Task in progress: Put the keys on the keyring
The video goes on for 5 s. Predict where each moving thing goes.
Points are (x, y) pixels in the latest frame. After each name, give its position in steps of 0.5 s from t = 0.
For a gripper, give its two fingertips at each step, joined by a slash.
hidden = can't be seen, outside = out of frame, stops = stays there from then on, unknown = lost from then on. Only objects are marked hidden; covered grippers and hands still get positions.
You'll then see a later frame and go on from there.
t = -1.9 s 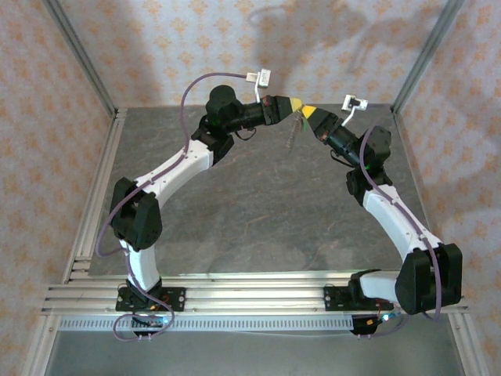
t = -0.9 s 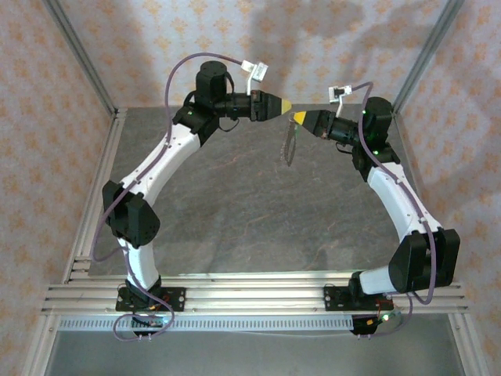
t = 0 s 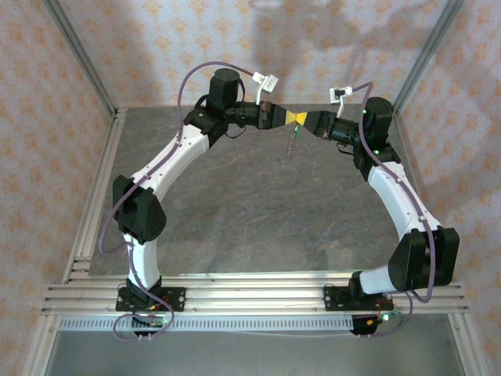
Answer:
key with green tag: (296, 131) (297, 127) (298, 124) stops
robot's left gripper: (294, 117)/(294, 117) (297, 117)/(297, 117) (297, 111)/(297, 111) (295, 109)/(295, 109) stops
robot's right gripper: (297, 117)/(297, 117) (300, 119)/(302, 120) (302, 122)/(303, 122) (292, 125)/(292, 125) (311, 130)/(312, 130) (322, 111)/(324, 114) (301, 114)/(302, 116) (288, 136)/(289, 137) (317, 133)/(321, 137) (312, 105)/(314, 109) (302, 107)/(303, 110)

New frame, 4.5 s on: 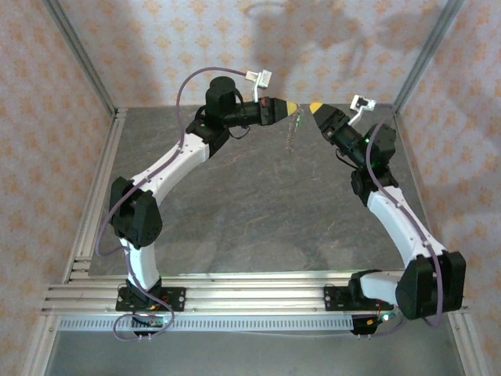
metal keyring plate: (293, 132) (291, 134) (291, 137) (291, 140) (289, 145) (284, 141) (288, 134) (293, 135) stops
key with green tag: (298, 121) (298, 121) (297, 125) (296, 130) (294, 135) (289, 133) (292, 132) (298, 127) (299, 122) stops
robot's left gripper: (295, 107)/(295, 107) (295, 107)/(295, 107) (295, 107)/(295, 107) (294, 110)/(294, 110) (291, 120)/(291, 120) (290, 117)/(290, 117) (293, 115)/(293, 115) (296, 109)/(296, 109) stops
robot's right gripper: (312, 105)/(314, 109) (302, 107)/(303, 110) (301, 110)/(301, 110) (301, 116)/(301, 116) (299, 125)/(299, 125) (290, 122)/(290, 122) (293, 126)/(296, 127) (315, 118)/(318, 121) (306, 114)/(308, 117) (312, 117)/(313, 120) (314, 110)/(314, 113)

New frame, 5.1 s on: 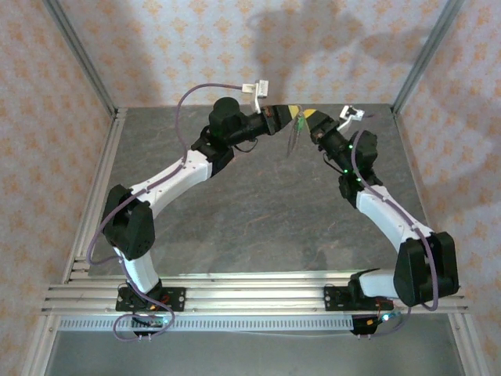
robot's left gripper: (296, 108)/(296, 108) (297, 106)/(297, 106) (299, 108)/(299, 108) (300, 108)/(300, 108) (300, 107)/(300, 107) (300, 106)/(300, 106) (300, 106)/(300, 106) (300, 108)/(300, 108) (299, 109)/(300, 109) (296, 102)/(299, 102) (289, 100)/(291, 100)
robot's right gripper: (306, 111)/(306, 113) (303, 109)/(303, 110) (325, 106)/(326, 108) (314, 105)/(314, 107) (308, 102)/(307, 105) (307, 103)/(306, 106) (305, 105)/(305, 107) (305, 108)/(305, 108) (306, 109)/(306, 109) (306, 111)/(306, 111) (302, 115)/(302, 115)

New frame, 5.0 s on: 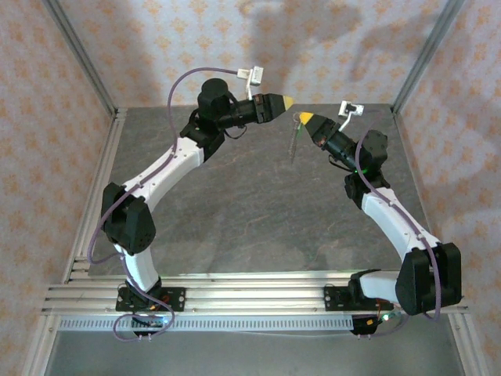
metal keyring plate: (294, 141) (294, 144) (292, 146) (291, 147) (292, 146) (297, 151) (293, 133) (294, 123) (298, 123) stops
key with green tag: (300, 130) (297, 134) (297, 136) (296, 136) (297, 135) (303, 140) (295, 121) (295, 110) (302, 111) stops
robot's left gripper: (288, 100)/(291, 100) (289, 107)/(292, 108) (291, 122)/(295, 122) (293, 120)/(295, 121) (295, 121)/(295, 121) (298, 129)/(298, 129) (282, 96)/(282, 96) (285, 88)/(285, 88) (293, 92)/(293, 92) (296, 93)/(296, 93) (297, 92)/(297, 92)
robot's right gripper: (302, 115)/(302, 115) (300, 119)/(300, 119) (299, 120)/(299, 120) (299, 122)/(299, 122) (299, 122)/(299, 122) (325, 110)/(328, 114) (333, 108)/(337, 112) (319, 105)/(323, 106) (315, 102)/(319, 99) (314, 104)/(317, 100) (310, 104)/(312, 100)

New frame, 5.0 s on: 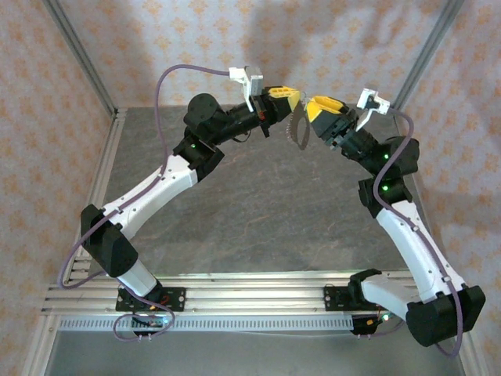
metal keyring plate: (298, 126) (294, 126) (290, 125) (291, 126) (296, 126) (300, 126) (295, 126) (290, 129) (291, 134) (297, 139) (287, 143)
robot's left gripper: (297, 92)/(297, 92) (297, 91)/(297, 91) (297, 91)/(297, 91) (297, 91)/(297, 91) (298, 92)/(298, 92) (298, 93)/(298, 93) (298, 93)/(298, 93) (299, 93)/(299, 93) (300, 97)/(300, 97) (305, 100)/(305, 100) (305, 99)/(305, 99)
robot's right gripper: (310, 104)/(313, 99) (307, 104)/(307, 104) (294, 115)/(294, 115) (301, 120)/(303, 118) (308, 113)/(313, 107) (309, 103)/(314, 99) (307, 104)/(307, 104) (304, 107)/(304, 107) (303, 110)/(303, 110) (305, 108)/(305, 108) (297, 113)/(297, 113)

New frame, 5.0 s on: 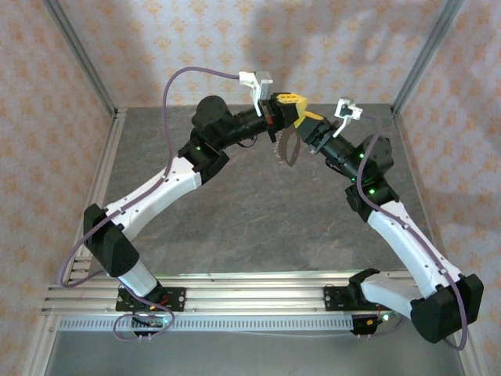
metal keyring plate: (287, 143) (289, 141) (289, 145) (290, 149) (291, 151) (292, 142) (286, 131) (282, 123) (273, 129) (268, 131) (266, 130)
key with green tag: hidden hidden hidden hidden hidden (296, 125) (292, 119) (288, 112) (278, 113) (274, 115) (272, 116)
robot's left gripper: (305, 99)/(305, 99) (290, 91)/(297, 97) (291, 88)/(299, 94) (292, 113)/(300, 117) (274, 108)/(282, 110) (266, 88)/(272, 91) (263, 82)/(268, 85) (256, 77)/(260, 78) (259, 79)/(261, 81) stops
robot's right gripper: (297, 113)/(297, 113) (300, 114)/(300, 114) (300, 119)/(300, 119) (297, 127)/(297, 127) (300, 130)/(300, 130) (297, 116)/(297, 116) (290, 108)/(290, 108) (288, 97)/(288, 97) (273, 100)/(273, 100) (269, 101)/(269, 101) (268, 104)/(268, 104)

